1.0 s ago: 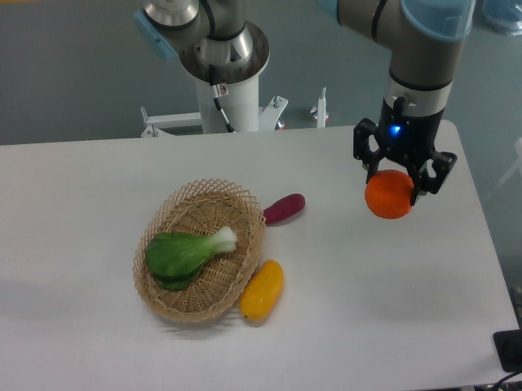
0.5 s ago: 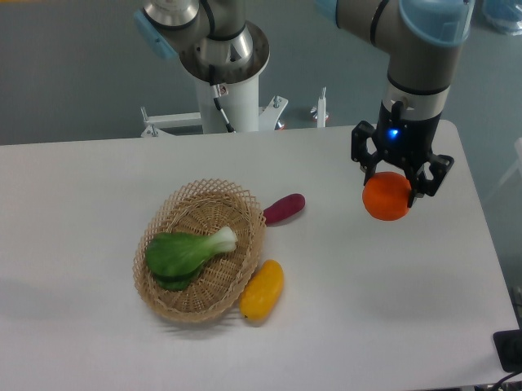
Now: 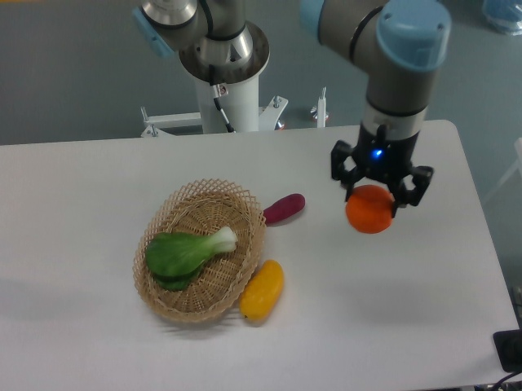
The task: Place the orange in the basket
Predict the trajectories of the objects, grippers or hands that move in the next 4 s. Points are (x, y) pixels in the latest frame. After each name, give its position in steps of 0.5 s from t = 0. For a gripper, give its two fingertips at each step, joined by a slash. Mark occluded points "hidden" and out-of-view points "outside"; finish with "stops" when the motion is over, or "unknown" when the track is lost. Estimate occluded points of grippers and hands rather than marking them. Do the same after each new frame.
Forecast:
orange: (369, 209) (281, 236) (217, 258) (197, 274) (193, 284) (198, 291) stops
gripper: (391, 212)/(354, 199) (301, 236)/(265, 229) (233, 258)/(200, 252) (208, 272)/(176, 264) (210, 286)/(177, 277) (215, 285)/(172, 273) (224, 284)/(176, 273) (292, 278)/(242, 264) (366, 251)/(314, 234)

